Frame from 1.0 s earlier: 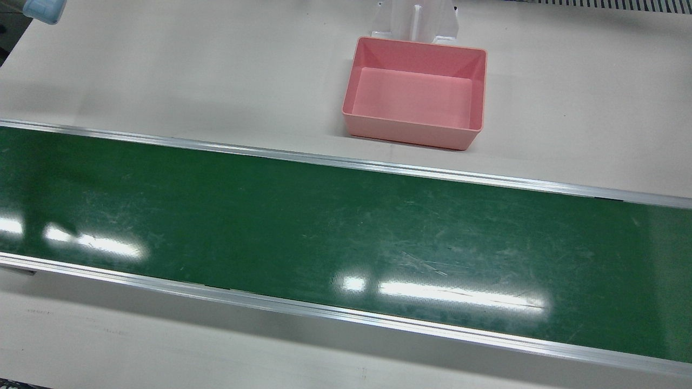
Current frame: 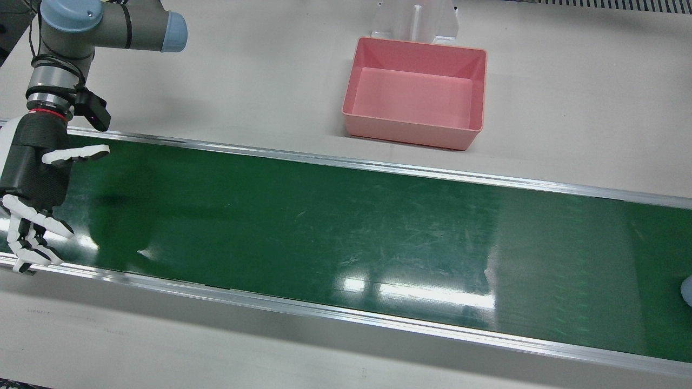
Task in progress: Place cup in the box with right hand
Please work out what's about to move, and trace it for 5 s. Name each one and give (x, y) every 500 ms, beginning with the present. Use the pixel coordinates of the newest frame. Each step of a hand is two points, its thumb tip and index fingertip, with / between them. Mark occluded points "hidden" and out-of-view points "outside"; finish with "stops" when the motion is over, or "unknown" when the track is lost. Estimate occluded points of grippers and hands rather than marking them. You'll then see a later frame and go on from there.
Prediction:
light blue plastic cup: (688, 290) (642, 270) (551, 257) (461, 244) (376, 232) (294, 221) (213, 211) (168, 206) (164, 182) (215, 124) (293, 83)
white five-fingered robot hand: (108, 149)/(72, 234) (138, 153)/(103, 244) (150, 161)/(115, 249) (161, 169)/(126, 253) (180, 172)/(148, 250) (192, 171)/(164, 244) (192, 170)/(165, 242) (185, 177)/(155, 235) (197, 163)/(168, 207) (244, 104)/(226, 147) (315, 62)/(310, 103)

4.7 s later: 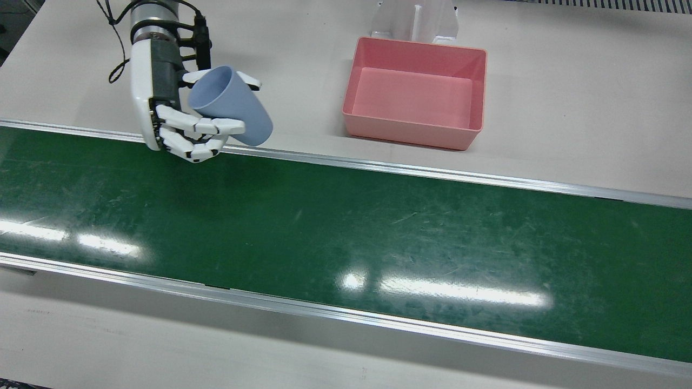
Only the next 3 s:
light blue plastic cup: (231, 106) (321, 72) (385, 63) (399, 102) (424, 110) (452, 116) (452, 116)
white five-fingered robot hand: (259, 85)/(244, 128) (341, 52)/(339, 92) (399, 26)/(410, 67) (410, 17)/(429, 65) (378, 31)/(389, 74) (341, 48)/(342, 84) (147, 98)/(120, 149)

